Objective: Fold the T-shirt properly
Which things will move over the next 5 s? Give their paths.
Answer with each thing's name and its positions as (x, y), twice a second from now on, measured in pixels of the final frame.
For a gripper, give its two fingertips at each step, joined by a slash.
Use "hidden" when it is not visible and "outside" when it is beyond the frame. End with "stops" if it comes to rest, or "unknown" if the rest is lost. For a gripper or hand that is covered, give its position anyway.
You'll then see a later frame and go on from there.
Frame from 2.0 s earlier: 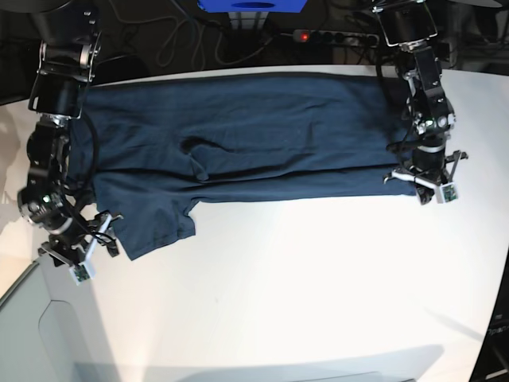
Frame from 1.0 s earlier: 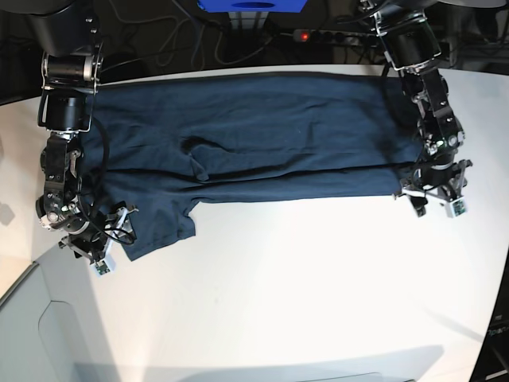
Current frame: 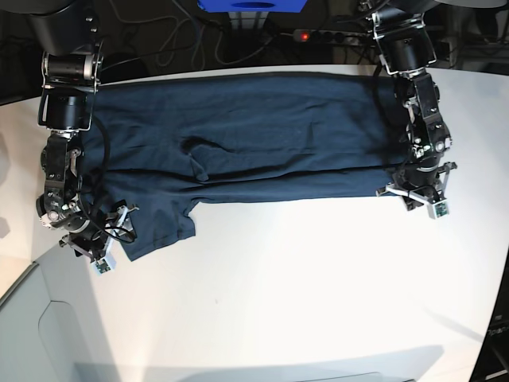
robot's right gripper: (125, 243)/(102, 252) (125, 243)/(102, 252) (125, 244)/(101, 253) (125, 244)/(101, 253) (124, 247)/(101, 256) (122, 254)/(99, 260) (122, 247)/(100, 251) (113, 245)/(112, 245) (110, 272)/(109, 272) (125, 243)/(97, 249) (117, 243)/(113, 243)

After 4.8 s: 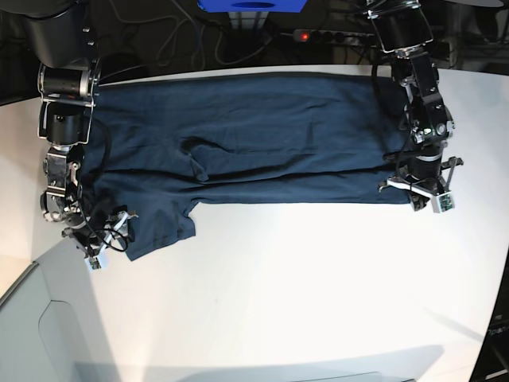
dark blue T-shirt: (238, 147) (238, 147) (238, 146) (238, 146) (237, 149) (237, 152) (237, 155) (240, 152) (241, 147) (241, 141) (240, 137)
robot's left gripper: (428, 208)/(427, 209) (427, 208)/(426, 208) (428, 209)/(427, 209) (428, 209)/(427, 209) (427, 208)/(426, 208) (427, 208)/(426, 208) (433, 218)/(432, 219) (445, 215)/(444, 215) (444, 206)/(443, 206) (443, 202)/(442, 202) (438, 187)/(437, 187)
robot's right gripper: (124, 242)/(103, 246) (117, 242)/(116, 242) (116, 263)/(115, 263) (129, 240)/(105, 247) (132, 232)/(104, 240) (118, 239)/(117, 240) (127, 262)/(126, 262) (139, 245)/(138, 245) (115, 229)/(114, 230) (116, 206)/(114, 207) (119, 183)/(117, 183)

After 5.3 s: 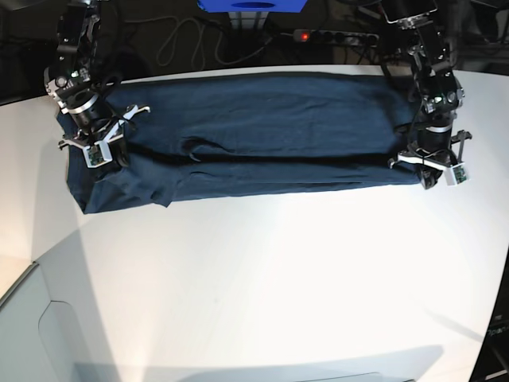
robot's left gripper: (438, 187)/(437, 187) (443, 195)/(442, 195) (440, 183)/(439, 184) (446, 181)/(445, 182) (444, 175)/(443, 175) (443, 171)/(442, 171) (440, 165)/(439, 165) (439, 153)/(437, 154) (449, 148)/(426, 157) (448, 154)/(431, 160) (448, 156)/(432, 163)
robot's right gripper: (117, 172)/(116, 173) (119, 168)/(118, 168) (115, 168)/(114, 169) (103, 165)/(102, 166) (110, 147)/(109, 147) (111, 139)/(110, 140) (120, 139)/(101, 144) (115, 159)/(86, 167) (108, 182)/(80, 188) (111, 144)/(92, 149) (110, 133)/(109, 134)

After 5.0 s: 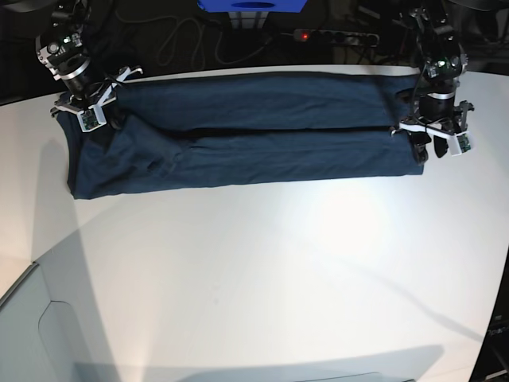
dark blue T-shirt: (239, 131) (239, 131) (239, 131) (239, 131) (239, 131) (239, 131) (239, 131) (239, 131) (239, 132) (232, 135) (202, 135)
robot's left gripper: (448, 156)/(432, 163) (448, 156)/(431, 162) (447, 157)/(430, 163) (447, 153)/(430, 160) (446, 138)/(420, 148) (440, 132)/(417, 143) (443, 123)/(421, 136) (435, 125)/(426, 131) (432, 137)/(431, 138) (390, 169)/(388, 169) (280, 161)/(278, 161)
robot's right gripper: (110, 135)/(109, 135) (115, 114)/(114, 114) (107, 110)/(106, 110) (88, 113)/(74, 118) (109, 132)/(82, 141) (117, 127)/(92, 135) stops

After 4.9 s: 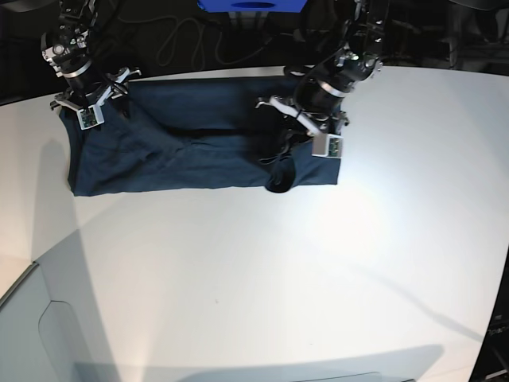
dark blue T-shirt: (204, 135) (192, 135) stops
robot's left gripper: (289, 159)/(287, 158) (231, 154)/(229, 153) (215, 156)/(213, 155) (210, 157)/(208, 156) (239, 166)/(217, 159) (251, 154)/(230, 149) (191, 135)/(173, 121) (233, 171)/(213, 163) (202, 192)/(182, 185) (255, 231)/(232, 227) (419, 181)/(402, 189)
robot's right gripper: (117, 125)/(93, 132) (113, 129)/(89, 136) (114, 129)/(90, 136) (114, 129)/(90, 136) (114, 129)/(90, 137) (115, 129)/(90, 137) (114, 129)/(89, 137) (112, 139)/(87, 147) (110, 143)/(84, 152) (86, 160)/(53, 165) (87, 149)/(56, 149)

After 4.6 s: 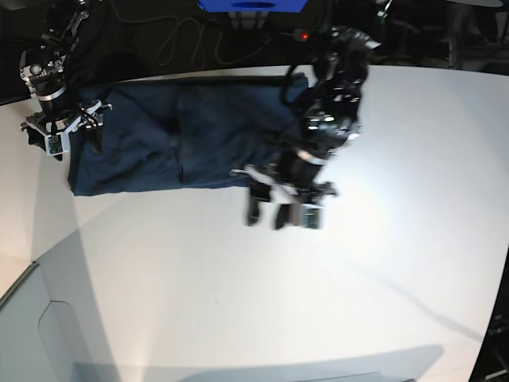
dark blue T-shirt: (188, 134) (192, 134) (195, 134) (191, 135) (198, 136) (226, 137) (237, 138) (242, 136) stops
robot's left gripper: (286, 233)/(263, 231) (421, 180)/(405, 188) (419, 174)/(402, 182) (406, 167)/(389, 174) (354, 153)/(337, 157) (333, 156)/(315, 158) (330, 155)/(313, 157) (331, 153)/(313, 156) (358, 144)/(340, 148) (398, 144)/(381, 151) (397, 141)/(380, 147)
robot's right gripper: (87, 157)/(55, 162) (86, 148)/(56, 149) (96, 148)/(75, 149) (81, 148)/(78, 149) (96, 171)/(93, 172) (191, 173)/(188, 175) (260, 157)/(258, 160) (266, 160)/(265, 162) (272, 145)/(247, 179) (234, 152)/(206, 181) (221, 162)/(220, 163)

